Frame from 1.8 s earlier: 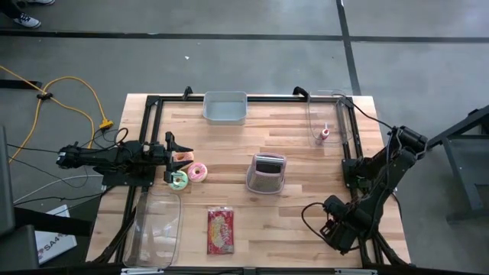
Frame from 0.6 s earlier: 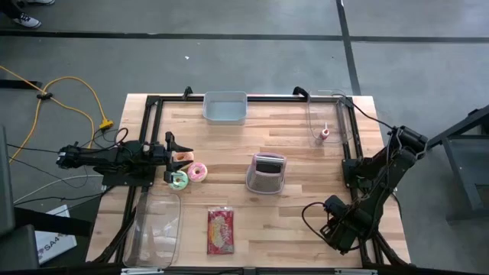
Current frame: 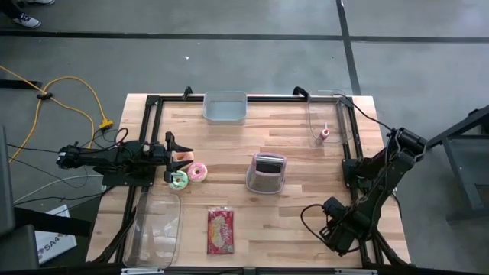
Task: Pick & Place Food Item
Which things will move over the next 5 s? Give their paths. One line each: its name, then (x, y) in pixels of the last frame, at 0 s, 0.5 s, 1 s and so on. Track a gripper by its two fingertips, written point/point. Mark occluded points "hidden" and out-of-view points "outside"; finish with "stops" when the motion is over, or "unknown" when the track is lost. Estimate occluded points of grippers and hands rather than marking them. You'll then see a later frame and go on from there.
robot's right gripper: (335, 225)/(341, 220) (336, 224)/(340, 220) (335, 223)/(340, 219) (340, 216)/(344, 212) (342, 205)/(346, 201) (334, 192)/(338, 188) (325, 169)/(329, 165) (323, 144)/(327, 140) (325, 124)/(329, 122) (331, 112)/(336, 111) (337, 114)/(342, 113)

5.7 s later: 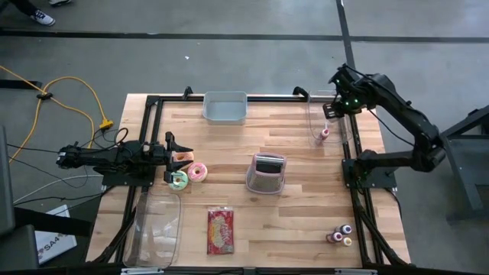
robot's right gripper: (337, 114)/(343, 113) (332, 114)/(337, 113) (320, 114)/(325, 113) (317, 121)/(322, 120) (316, 121)/(321, 120) (315, 122)/(322, 120) (314, 121)/(322, 120) (315, 117)/(323, 116) (317, 121)/(324, 119) (315, 143)/(320, 138) (314, 164)/(319, 157)

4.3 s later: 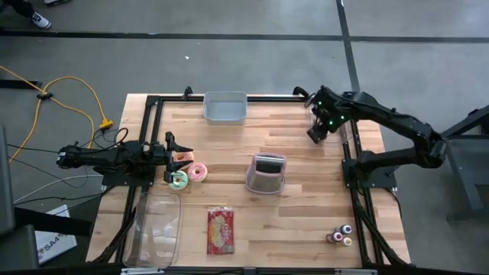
robot's right gripper: (313, 135)/(319, 131) (314, 156)/(319, 150) (317, 175)/(321, 168) (322, 194)/(325, 186) (328, 210)/(331, 201) (335, 220)/(337, 211) (335, 221)/(337, 211) (333, 231)/(334, 220) (336, 241)/(337, 229) stops

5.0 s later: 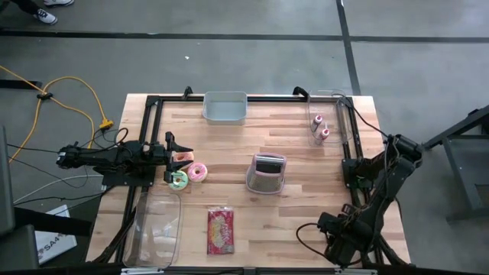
plum thread spool: (334, 238) (334, 238) hidden hidden hidden hidden (329, 220) hidden hidden hidden hidden
robot's right gripper: (334, 239)/(338, 229) (336, 241)/(339, 231) (336, 241)/(339, 232) (336, 240)/(338, 234) (336, 240)/(338, 234) (337, 238)/(338, 233) (334, 223)/(336, 217) (330, 203)/(332, 198) (323, 181)/(326, 176) (318, 154)/(322, 151) (316, 128)/(321, 125)

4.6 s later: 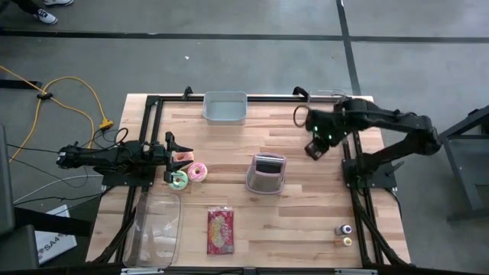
plum thread spool: hidden hidden hidden (325, 105) (318, 109) (314, 111) stops
robot's right gripper: (317, 148)/(321, 145) (316, 122)/(320, 120) (327, 101)/(332, 100) (323, 104)/(328, 103) (317, 106)/(321, 106) (314, 109)/(318, 108) (312, 109)/(319, 108) (311, 108)/(319, 107) (311, 108)/(319, 107) (314, 103)/(322, 102) (321, 95)/(328, 94)

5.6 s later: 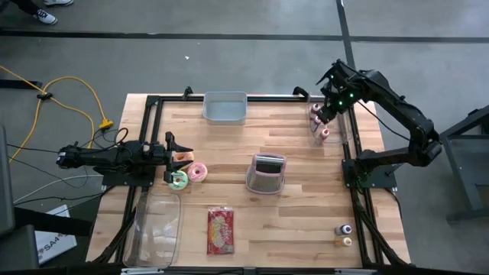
robot's right gripper: (321, 116)/(327, 112) (317, 130)/(322, 125) (310, 151)/(313, 144) (311, 172)/(315, 165) (318, 191)/(324, 185) (326, 200)/(334, 196) (333, 211)/(342, 208) (339, 221)/(349, 220) (342, 224)/(351, 223) (345, 228)/(354, 226) (342, 231)/(351, 229)

